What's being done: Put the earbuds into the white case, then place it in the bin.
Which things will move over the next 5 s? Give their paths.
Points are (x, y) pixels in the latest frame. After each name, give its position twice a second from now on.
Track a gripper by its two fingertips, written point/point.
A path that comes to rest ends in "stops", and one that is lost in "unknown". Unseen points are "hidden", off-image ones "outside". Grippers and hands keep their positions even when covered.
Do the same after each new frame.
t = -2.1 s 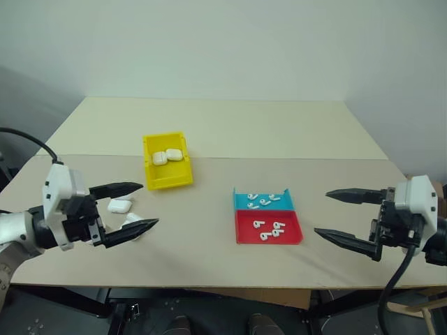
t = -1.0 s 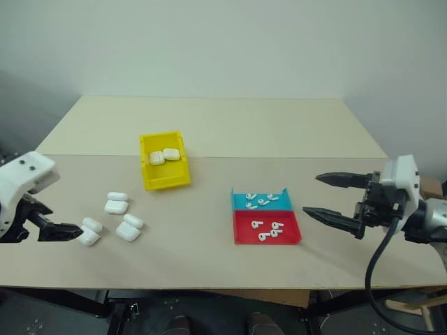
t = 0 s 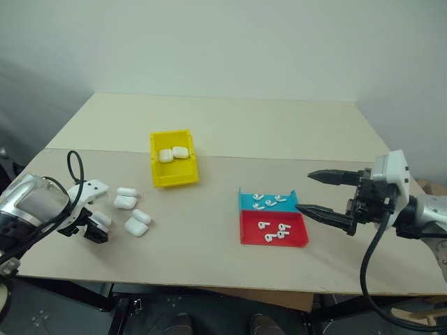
white earbud case: (98, 224) (101, 219) (111, 194) (176, 163) (215, 190) (222, 198) (220, 199) (223, 194) (230, 182) (232, 175) (228, 174)
white earbud: (265, 236) (265, 236) (265, 236) (265, 236) (265, 236) (265, 235) (265, 234) (258, 207) (245, 163) (237, 151) (233, 159)
left gripper: (91, 214)/(106, 239) (94, 211)/(109, 233) (104, 193)/(124, 206) (173, 162)/(190, 178) (212, 182)/(225, 212) (220, 188)/(233, 220) (218, 190)/(232, 220) (220, 185)/(234, 215) (228, 175)/(242, 204) (230, 170)/(243, 198) (225, 169)/(239, 195)
right gripper: (307, 175)/(295, 206) (306, 179)/(293, 210) (302, 181)/(289, 212) (284, 191)/(275, 221) (274, 214)/(269, 240) (269, 225)/(267, 241) (267, 230)/(266, 239) (258, 203)/(255, 211) (243, 160)/(240, 167) (245, 140)/(239, 148) (257, 134)/(247, 147)

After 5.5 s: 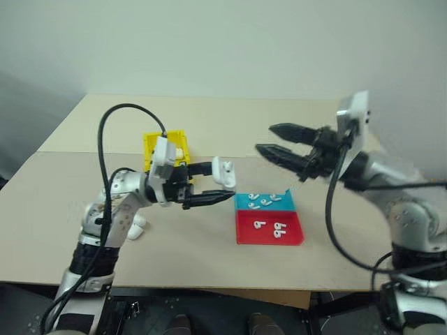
white earbud case: (223, 172) (213, 178) (208, 179) (207, 178) (209, 175) (219, 163) (230, 156) (229, 156) (228, 157) (228, 158) (232, 167)
white earbud: (228, 167) (217, 171) (212, 172) (212, 171) (213, 168) (221, 158) hidden (233, 150) (232, 151) (232, 152) (236, 161)
white earbud: (274, 198) (274, 198) (274, 198) (274, 197) (271, 182) (256, 141) (226, 158) (231, 161) (232, 162) (233, 164) (237, 173)
left gripper: (221, 167)/(235, 193) (210, 172)/(226, 198) (205, 173)/(222, 200) (205, 172)/(222, 199) (206, 170)/(224, 196) (217, 159)/(232, 184) (228, 152)/(242, 176) (227, 153)/(241, 177) (226, 154)/(240, 178) (226, 155)/(240, 179) (230, 163)/(243, 185)
right gripper: (269, 128)/(255, 146) (267, 177)/(270, 199) (271, 188)/(275, 203) (272, 193)/(274, 200) (270, 178)/(270, 185) (260, 133)/(253, 141) (229, 148)/(223, 156) (235, 148)/(228, 156) (234, 151)/(227, 161) (235, 156)/(229, 171) (239, 159)/(237, 162)

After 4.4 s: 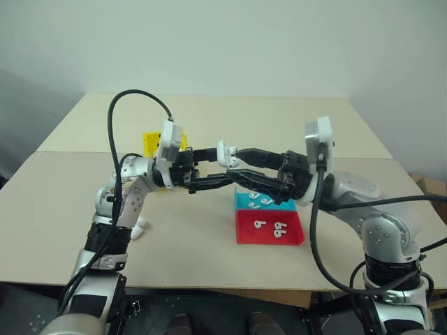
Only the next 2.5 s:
white earbud case: (228, 156) (229, 163) (240, 178) (224, 166) (174, 130) (179, 166)
white earbud: (232, 150) (233, 158) (244, 172) hidden hidden hidden
white earbud: (233, 163) (234, 170) (246, 183) hidden hidden hidden
left gripper: (226, 154)/(240, 178) (227, 160)/(240, 182) (238, 172)/(249, 195) (221, 161)/(231, 179) (163, 133)/(185, 133) (162, 149)/(189, 149)
right gripper: (234, 154)/(226, 172) (242, 164)/(240, 167) (231, 148)/(229, 151) (240, 166)/(239, 169) (259, 162)/(257, 164) (257, 166)/(256, 168)

